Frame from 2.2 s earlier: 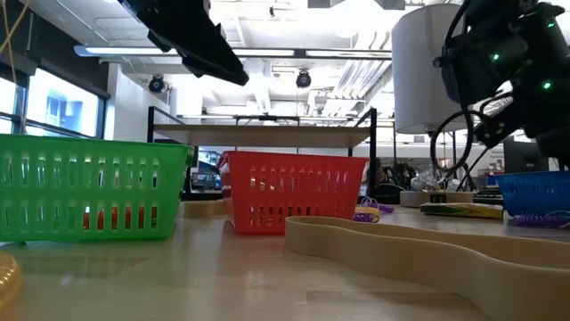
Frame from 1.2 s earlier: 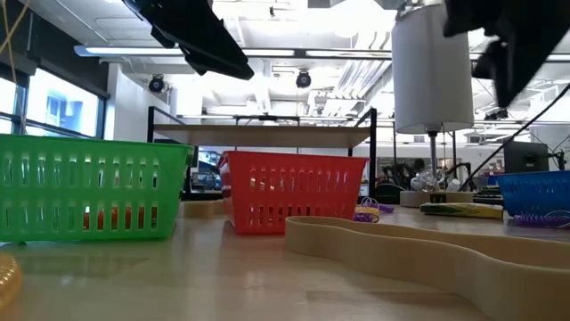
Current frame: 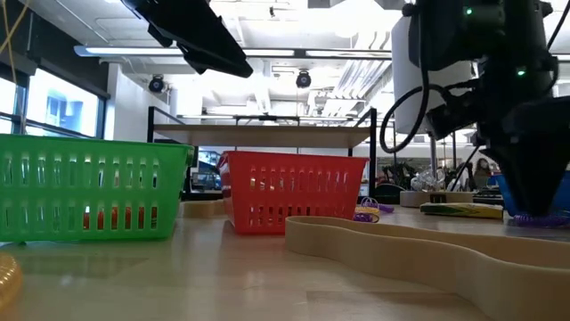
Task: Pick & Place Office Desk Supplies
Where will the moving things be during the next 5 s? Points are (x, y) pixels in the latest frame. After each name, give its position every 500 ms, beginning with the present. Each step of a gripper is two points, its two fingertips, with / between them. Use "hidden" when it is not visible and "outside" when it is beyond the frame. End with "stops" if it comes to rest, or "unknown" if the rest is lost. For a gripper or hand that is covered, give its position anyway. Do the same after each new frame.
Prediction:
purple spiral coil band: (542, 220) (542, 220) (542, 220) (530, 206) (517, 191) (451, 126) (391, 69) (366, 50) (340, 53) (331, 54) (323, 60)
robot's left gripper: (249, 72)/(243, 60) (250, 70)/(244, 58) (250, 70)/(244, 58) (250, 70)/(245, 58) (252, 68)/(244, 58) (273, 48)/(265, 36) (317, 42)/(307, 32) (330, 47)/(322, 37) (330, 46)/(323, 34) (329, 45)/(324, 38) (326, 45)/(326, 45)
robot's right gripper: (540, 217)/(529, 212) (545, 217)/(536, 213) (561, 235)/(549, 229) (552, 237)/(551, 236) (539, 197)/(538, 197) (467, 110)/(466, 110) (416, 59)/(415, 59) (379, 32)/(378, 33) (347, 42)/(347, 43) (349, 40)/(349, 41) (351, 46)/(350, 47)

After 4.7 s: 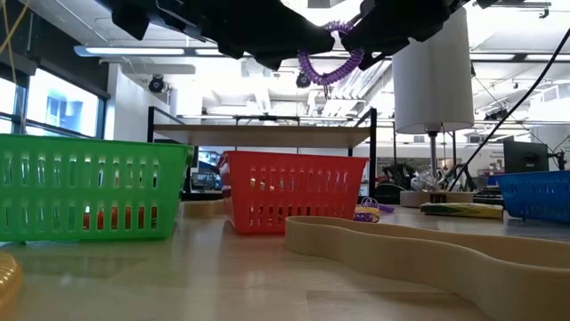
purple spiral coil band: (330, 54) (318, 64) (206, 54) (111, 78) (116, 169) (120, 185) (116, 205) (114, 217) stops
robot's left gripper: (327, 43)/(325, 41) (325, 42)/(324, 42) (217, 12)/(216, 12) (116, 70)/(115, 70) (117, 156)/(116, 155) (137, 175)/(130, 172) (126, 171)/(109, 157) (168, 84)/(153, 63) (223, 118)/(227, 114) (206, 173)/(216, 169) (193, 200)/(204, 200)
robot's right gripper: (349, 40)/(349, 41) (351, 52)/(343, 62) (375, 58)/(351, 84) (368, 49)/(346, 76) (379, 45)/(355, 73) (380, 49)/(356, 75) (380, 49)/(356, 75) (380, 49)/(356, 75) (382, 52)/(358, 79) (384, 64)/(360, 88) (384, 64)/(360, 88)

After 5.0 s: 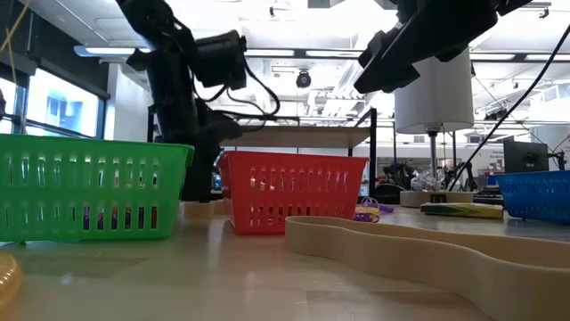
wide tan rubber band: (203, 209) (203, 209) (201, 208) (201, 152) (251, 58) (255, 33) (235, 52) (248, 59) (248, 55) (265, 65) (303, 59)
robot's left gripper: (193, 200)/(204, 200) (189, 210)/(199, 211) (194, 206)/(194, 207) (219, 120)/(219, 120) (258, 1)/(258, 1) outside outside outside outside (267, 14)/(268, 4) (268, 27)/(270, 6)
robot's right gripper: (384, 64)/(360, 88) (385, 64)/(360, 89) (384, 64)/(360, 88) (381, 66)/(357, 90) (326, 75)/(324, 84) outside/(293, 14) (256, 9)/(263, 22) (255, 17)/(264, 27) (256, 19)/(256, 19) (257, 25)/(257, 25) (295, 4)/(295, 4)

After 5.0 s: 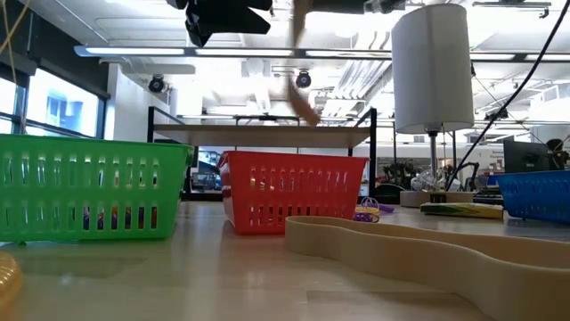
wide tan rubber band: (303, 59) (470, 73) (553, 77) (564, 85) (564, 101) (560, 120) (560, 130) (559, 139) (558, 145) (547, 150) (536, 156)
robot's left gripper: (268, 27)/(270, 6) (268, 27)/(270, 6) (271, 36)/(275, 17) (271, 36)/(274, 19) (264, 45)/(267, 29) (264, 47)/(266, 30) (259, 49)/(261, 32) (260, 52)/(263, 37) (261, 50)/(263, 33) (253, 51)/(254, 34) (249, 56)/(249, 41)
robot's right gripper: (295, 4)/(295, 4) (434, 15)/(434, 15) (530, 57)/(530, 57) (565, 68)/(565, 68) (547, 92)/(547, 92) outside outside outside outside outside outside

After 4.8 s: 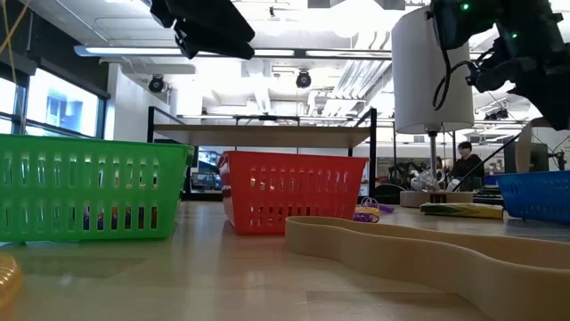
robot's left gripper: (251, 53)/(251, 37) (249, 56)/(249, 41) (243, 51)/(240, 34) (243, 53)/(240, 37) (243, 53)/(240, 36) (243, 53)/(241, 36) (243, 54)/(241, 37) (246, 66)/(244, 53) stops
robot's right gripper: outside outside outside outside outside outside outside outside (460, 109)/(461, 111) (457, 164)/(461, 162) (453, 186)/(454, 179)

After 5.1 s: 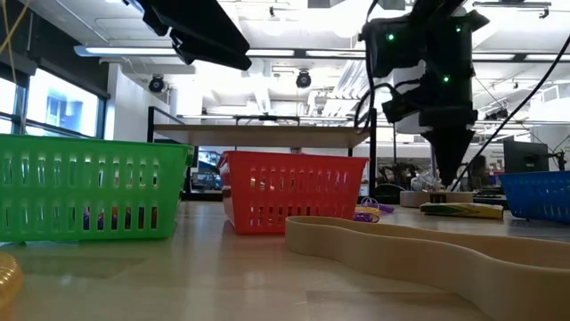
yellow crayon box: (461, 210) (462, 210) (463, 210) (466, 200) (471, 188) (472, 146) (454, 53) (434, 28) (421, 28) (416, 33) (413, 34)
robot's left gripper: (248, 64)/(246, 49) (248, 64)/(246, 49) (250, 65)/(249, 51) (253, 60)/(253, 45) (257, 55)/(256, 40) (289, 38)/(287, 28) (345, 17)/(340, 28) outside/(355, 1) outside outside/(364, 6) (371, 1)/(369, 6)
robot's right gripper: (449, 187)/(450, 179) (452, 198)/(453, 193) (454, 219)/(456, 215) (453, 222)/(451, 217) (454, 221)/(451, 218) (463, 146)/(455, 156) (438, 16)/(421, 44) outside/(392, 19) outside/(385, 24) (392, 3)/(379, 31) (387, 7)/(375, 35)

